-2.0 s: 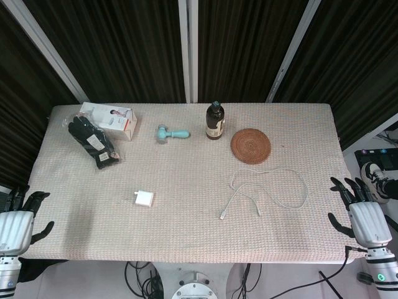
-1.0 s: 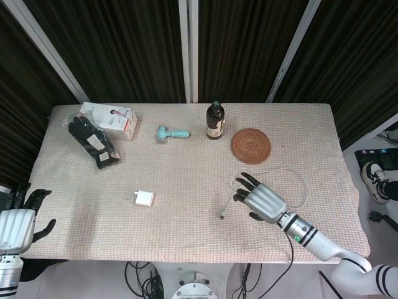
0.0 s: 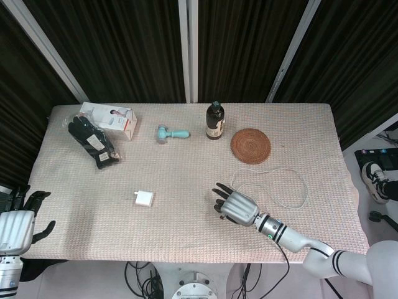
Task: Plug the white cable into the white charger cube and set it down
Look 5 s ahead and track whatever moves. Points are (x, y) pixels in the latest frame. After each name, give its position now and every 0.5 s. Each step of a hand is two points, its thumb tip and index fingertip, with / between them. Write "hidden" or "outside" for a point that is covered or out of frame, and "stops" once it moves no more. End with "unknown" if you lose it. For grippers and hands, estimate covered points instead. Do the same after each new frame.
white cable: (264, 189) (264, 189) (264, 189) (264, 188) (268, 187) (269, 186) (269, 186) (269, 186) (267, 186) (260, 185) (250, 183)
white charger cube: (144, 199) (144, 199) (144, 199) (144, 199) (144, 199) (144, 199) (144, 199) (144, 197) (143, 190) (142, 181) (147, 174)
left robot hand: (54, 222)/(50, 193) (55, 222)/(50, 194) (55, 222)/(50, 194) (59, 219)/(57, 191) (86, 210)/(90, 183) (130, 205)/(142, 183) (136, 206)/(147, 187) (139, 205)/(149, 187) (139, 199)/(146, 181) (139, 191)/(143, 171) (144, 184)/(148, 165)
right robot hand: (225, 216)/(216, 209) (223, 216)/(216, 209) (223, 214)/(216, 208) (226, 209)/(219, 203) (238, 194)/(232, 187) (259, 177)/(254, 169) (261, 179)/(256, 171) (261, 181)/(256, 172) (248, 183)/(243, 174) (219, 182)/(214, 173) (196, 177)/(191, 167)

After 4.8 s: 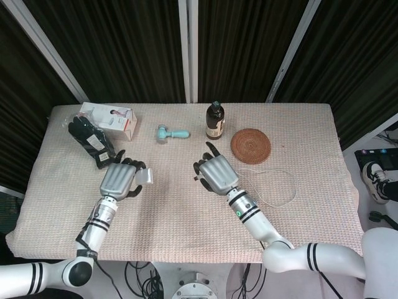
white cable: (252, 184) (247, 182) (243, 180) (242, 180) stops
white charger cube: (144, 176) (152, 171) (159, 167) (161, 166) stops
left robot hand: (141, 186)/(144, 167) (149, 182)/(153, 161) (156, 178)/(159, 157) (159, 176)/(162, 155) (160, 176)/(164, 155) (161, 176)/(165, 154) stops
right robot hand: (201, 179)/(196, 170) (189, 173)/(185, 163) (181, 168)/(177, 157) (179, 168)/(175, 157) (177, 168)/(173, 157) stops

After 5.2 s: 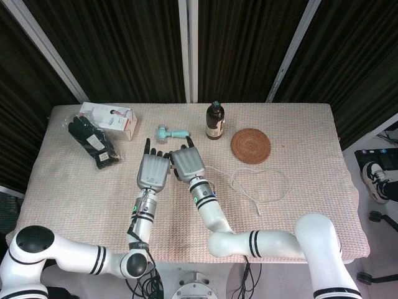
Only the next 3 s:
white charger cube: (164, 166) (162, 167) (162, 167) (162, 168) (161, 169) (158, 174) (156, 181)
left robot hand: (163, 176)/(167, 156) (161, 176)/(165, 156) (161, 176)/(165, 156) (162, 176)/(166, 156) (159, 177)/(164, 157) (145, 178)/(148, 155) (121, 177)/(120, 149)
right robot hand: (174, 169)/(171, 159) (181, 176)/(174, 151) (180, 171)/(177, 158) (179, 170)/(175, 159) (184, 173)/(178, 151) (212, 177)/(204, 138) (260, 177)/(257, 135)

